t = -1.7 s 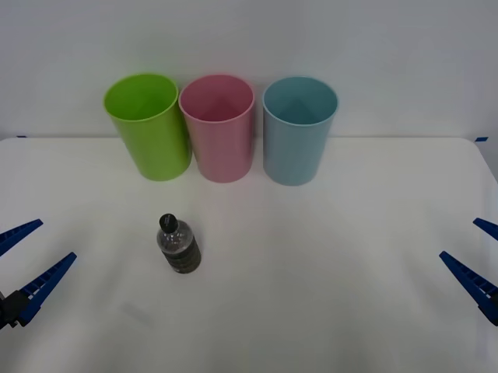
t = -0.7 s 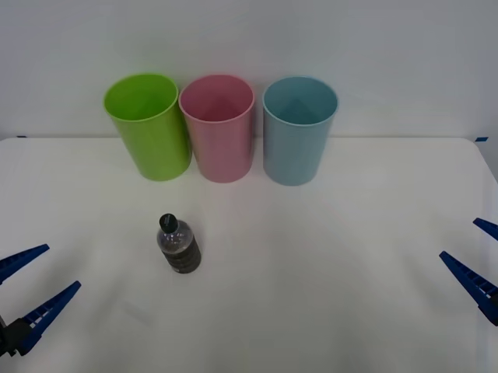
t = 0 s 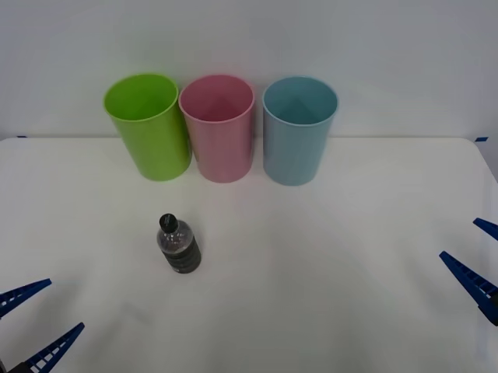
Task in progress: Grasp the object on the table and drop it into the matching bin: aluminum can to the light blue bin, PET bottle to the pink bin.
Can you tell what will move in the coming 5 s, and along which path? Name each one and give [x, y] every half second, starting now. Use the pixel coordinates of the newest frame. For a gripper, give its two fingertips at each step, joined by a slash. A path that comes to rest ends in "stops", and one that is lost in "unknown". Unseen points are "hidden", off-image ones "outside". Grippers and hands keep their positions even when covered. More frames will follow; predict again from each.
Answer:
PET bottle with black cap: [179, 245] [179, 245] [179, 245] [179, 245] [179, 245] [179, 245] [179, 245] [177, 244] [172, 237] [168, 208] [172, 154]
robot's left gripper: [79, 325]/[49, 284] [109, 313]/[77, 277] [143, 293]/[114, 259] [164, 279]/[135, 247] [182, 268]/[152, 237] [198, 257]/[168, 226] [206, 255]/[176, 224] [195, 243]/[185, 233] [188, 235]/[182, 229] [184, 209]/[177, 202] [198, 152]/[191, 146]

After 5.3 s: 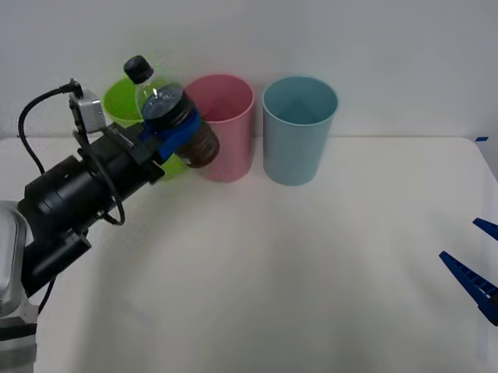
PET bottle with black cap: [174, 116] [175, 71] [189, 47] [198, 33] [198, 30] [218, 118] hidden hidden hidden hidden hidden
robot's left gripper: [195, 113]/[188, 109] [193, 68]/[185, 66] [203, 41]/[195, 40] [212, 26]/[203, 25] [214, 24]/[200, 24] [227, 26]/[188, 25] [212, 45]/[177, 43] [184, 81]/[154, 73] [154, 145]/[128, 122] [140, 203]/[114, 170] [113, 241]/[87, 206]

